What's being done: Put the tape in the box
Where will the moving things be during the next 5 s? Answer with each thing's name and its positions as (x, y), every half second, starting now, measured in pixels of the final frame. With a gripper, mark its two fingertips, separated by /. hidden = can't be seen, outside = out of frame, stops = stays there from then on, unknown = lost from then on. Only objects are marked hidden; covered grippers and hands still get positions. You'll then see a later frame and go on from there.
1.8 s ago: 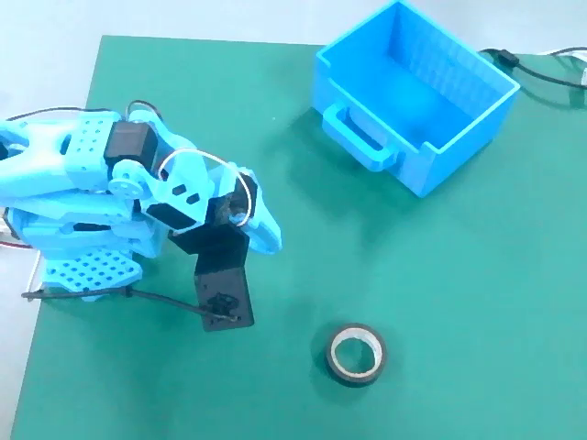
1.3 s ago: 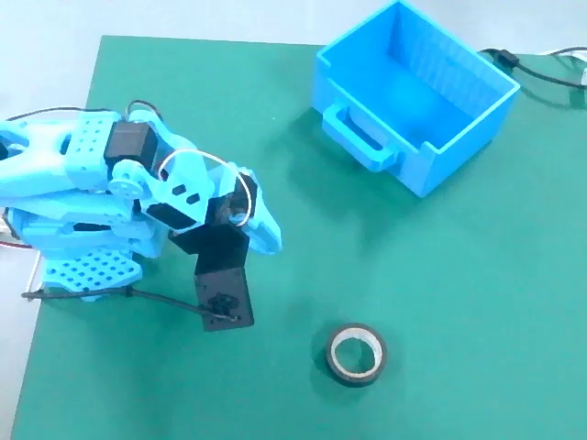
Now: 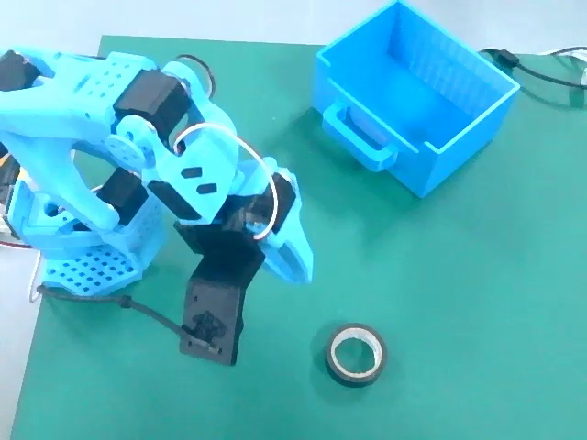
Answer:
black tape roll: (356, 355) (356, 355) (356, 355) (356, 355) (356, 355) (356, 355) (356, 355) (348, 355) (335, 354) (359, 315) (424, 224)
gripper: (305, 279)/(307, 279) (292, 329)/(313, 335) (282, 333)/(315, 345) (310, 335)/(348, 346) (317, 342)/(354, 353) (309, 351)/(345, 363) (309, 352)/(344, 363) (308, 351)/(314, 353) (308, 351)/(310, 352) (322, 342)/(325, 342) (399, 296)/(402, 296)

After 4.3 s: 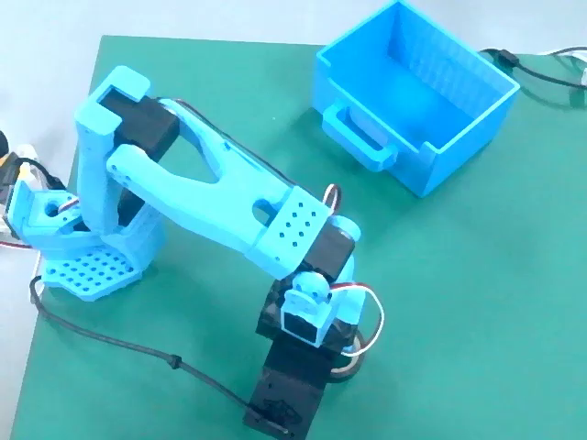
black tape roll: (333, 351) (398, 261) (463, 170) (466, 121) (453, 81) (440, 42) (434, 70) (428, 98) (424, 115) hidden hidden
gripper: (310, 346)/(312, 347) (369, 325)/(372, 326) (441, 201)/(444, 201) (444, 55)/(446, 53) (434, 49)/(436, 47) (424, 58)/(426, 57) (421, 73)/(423, 72) (418, 71)/(420, 69) (418, 71)/(451, 50) (420, 73)/(453, 51) (429, 86)/(466, 66)

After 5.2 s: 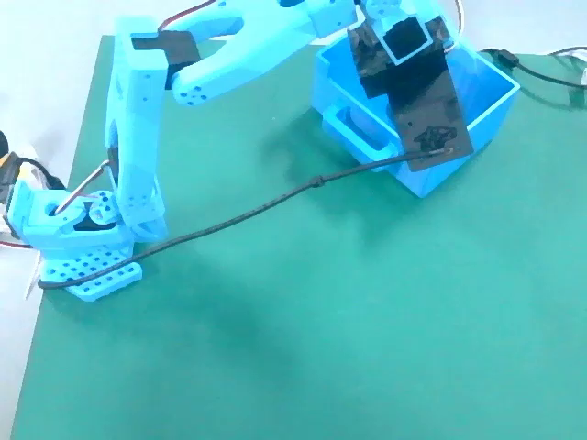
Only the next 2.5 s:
gripper: (430, 94)/(470, 74) (400, 141)/(447, 131) (364, 140)/(412, 130) (318, 164)/(360, 153) (305, 218)/(340, 207) (283, 254)/(307, 248)

